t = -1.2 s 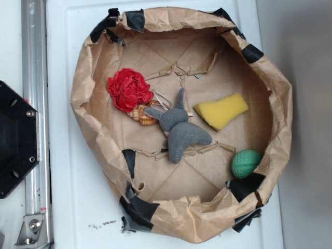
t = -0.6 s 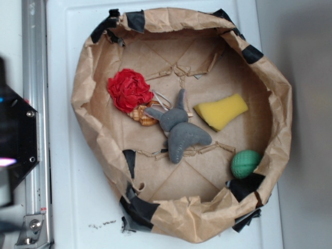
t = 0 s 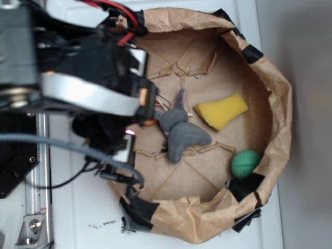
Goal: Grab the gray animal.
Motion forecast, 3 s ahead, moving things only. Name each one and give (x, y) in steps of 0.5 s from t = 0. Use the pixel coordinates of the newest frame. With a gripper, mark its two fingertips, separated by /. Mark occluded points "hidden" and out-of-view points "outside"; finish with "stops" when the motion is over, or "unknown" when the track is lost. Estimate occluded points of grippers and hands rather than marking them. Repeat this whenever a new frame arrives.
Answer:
gray plush bunny: (181, 130) (180, 130) (179, 131) (178, 133) (172, 127) (166, 120) (162, 115)
yellow sponge: (220, 112) (221, 112) (222, 113) (223, 115) (224, 115) stops
black robot gripper: (132, 67)/(122, 122) (170, 90)/(154, 121) (176, 100)/(160, 128) (183, 110)/(165, 136) (181, 107)/(165, 131) (176, 102)/(164, 122) (174, 99)/(163, 117)

